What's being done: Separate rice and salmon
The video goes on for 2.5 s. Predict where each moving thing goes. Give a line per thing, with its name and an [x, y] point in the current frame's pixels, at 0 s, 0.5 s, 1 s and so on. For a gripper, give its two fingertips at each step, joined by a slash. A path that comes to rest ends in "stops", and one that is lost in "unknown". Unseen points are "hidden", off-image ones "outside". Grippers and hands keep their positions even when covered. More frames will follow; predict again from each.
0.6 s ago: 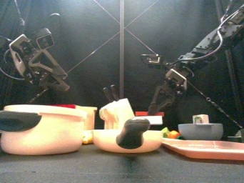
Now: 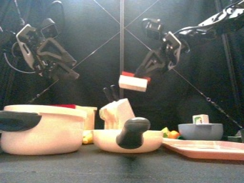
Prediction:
white rice block: [133, 83] [131, 78] [128, 73] [126, 71] [123, 71] [121, 71]
red salmon slice: [136, 78] [135, 72] [133, 67] [132, 65] stops
left gripper: [76, 62]/[78, 76] [96, 62]/[96, 77] [117, 63]/[115, 79] [124, 63]/[121, 78] [122, 65]/[119, 77] [120, 66]/[117, 76]
right gripper: [136, 76]/[138, 79] [134, 70]/[136, 74] [131, 65]/[135, 69] stops

